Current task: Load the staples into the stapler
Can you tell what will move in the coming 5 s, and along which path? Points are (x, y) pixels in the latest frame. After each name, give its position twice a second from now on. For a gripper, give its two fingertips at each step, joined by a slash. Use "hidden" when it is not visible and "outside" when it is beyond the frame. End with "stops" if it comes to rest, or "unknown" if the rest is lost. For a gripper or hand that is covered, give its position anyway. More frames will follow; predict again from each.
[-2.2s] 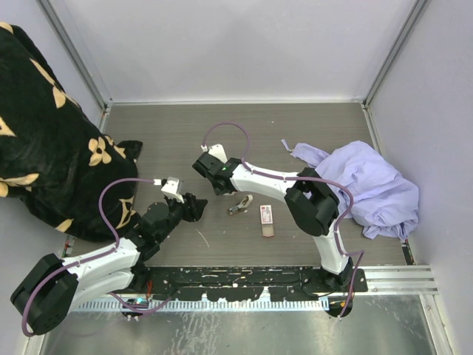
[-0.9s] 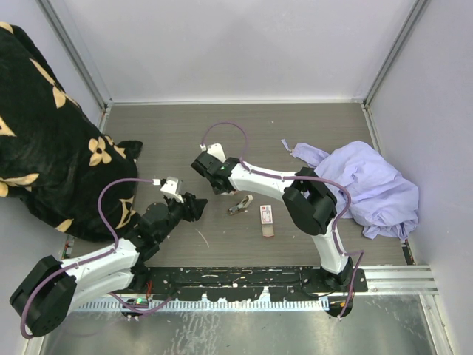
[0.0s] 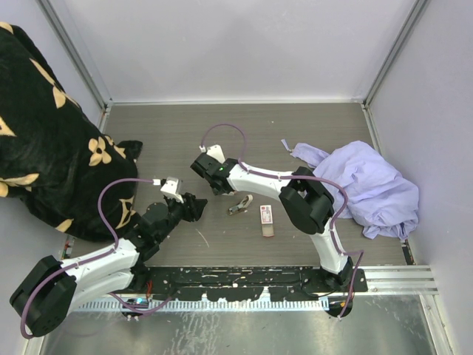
robot's left gripper: (195, 196)/(206, 199) (195, 196)/(206, 199) (195, 198)/(206, 201) (195, 198)/(206, 201) (195, 198)/(206, 201) (197, 194)/(211, 197) (218, 185)/(231, 188) (223, 183)/(234, 184) (226, 188)/(236, 189) (226, 196)/(236, 197) (225, 196)/(230, 195)
robot's right gripper: (222, 189)/(227, 187) (222, 189)/(227, 187) (220, 190)/(225, 189) (221, 195)/(226, 193) (219, 194)/(225, 191) (220, 185)/(228, 183) (244, 189)/(258, 187) (245, 185)/(260, 184) stops

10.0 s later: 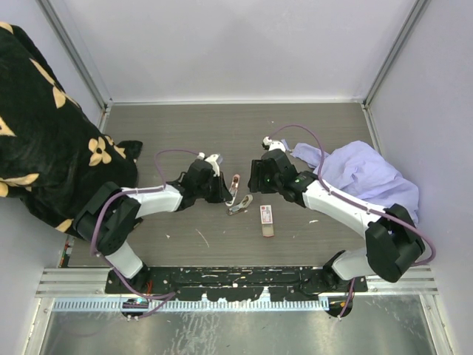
robot's left gripper: (232, 197)/(232, 197) (228, 184)/(228, 184) (218, 218)/(219, 217) (217, 226)/(217, 226) (217, 220)/(217, 219) (218, 217)/(218, 217) (217, 216)/(217, 215) (217, 215)/(218, 214) (217, 216)/(218, 213) (209, 211)/(211, 204) (199, 207)/(205, 204)
robot's right gripper: (250, 184)/(263, 184) (248, 180)/(264, 178) (237, 192)/(250, 185) (223, 217)/(233, 206) (221, 228)/(231, 216) (215, 223)/(224, 212) (215, 219)/(221, 212) (216, 218)/(219, 212) (217, 217)/(220, 213) (226, 215)/(229, 211) (229, 193)/(232, 189)

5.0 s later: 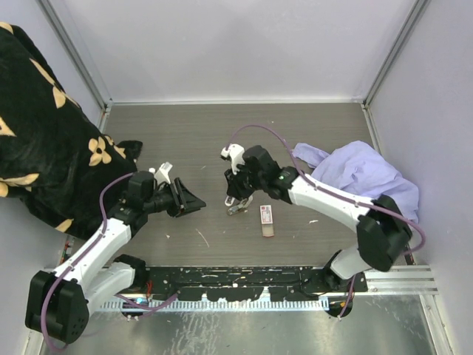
robot's left gripper: (200, 207)/(205, 203) (195, 209)/(201, 206) (194, 210)/(200, 208) (194, 211)/(200, 209) (194, 211)/(200, 209) (194, 211)/(200, 209) (194, 211)/(200, 209) (193, 209)/(199, 207) (210, 205)/(215, 203) (225, 194)/(229, 192) (226, 194)/(230, 193)
robot's right gripper: (228, 193)/(232, 189) (230, 196)/(233, 192) (229, 201)/(231, 196) (230, 202)/(233, 197) (229, 200)/(232, 196) (230, 200)/(232, 196) (228, 202)/(232, 194) (223, 198)/(229, 188) (240, 181)/(250, 175) (248, 184)/(258, 181) (243, 182)/(253, 179)

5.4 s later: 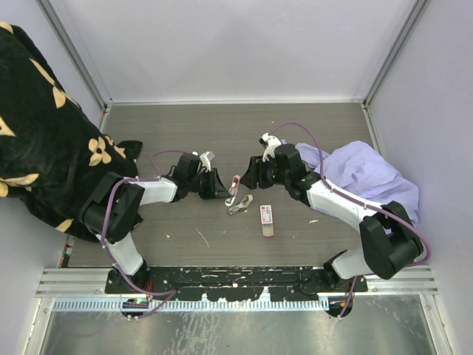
robot's left gripper: (226, 196)/(230, 195) (227, 197)/(230, 196) (229, 198)/(230, 197) (230, 194)/(231, 194) (230, 195)/(232, 194) (230, 197)/(232, 196) (231, 197)/(232, 196) (226, 207)/(227, 207) (226, 208)/(227, 207) (222, 210)/(228, 206) (212, 201)/(226, 199)
robot's right gripper: (241, 181)/(251, 178) (241, 181)/(251, 178) (241, 180)/(251, 178) (241, 180)/(251, 178) (241, 179)/(251, 177) (242, 180)/(252, 177) (237, 190)/(247, 181) (225, 214)/(233, 199) (224, 212)/(229, 203) (224, 211)/(227, 205) (243, 195)/(248, 191)

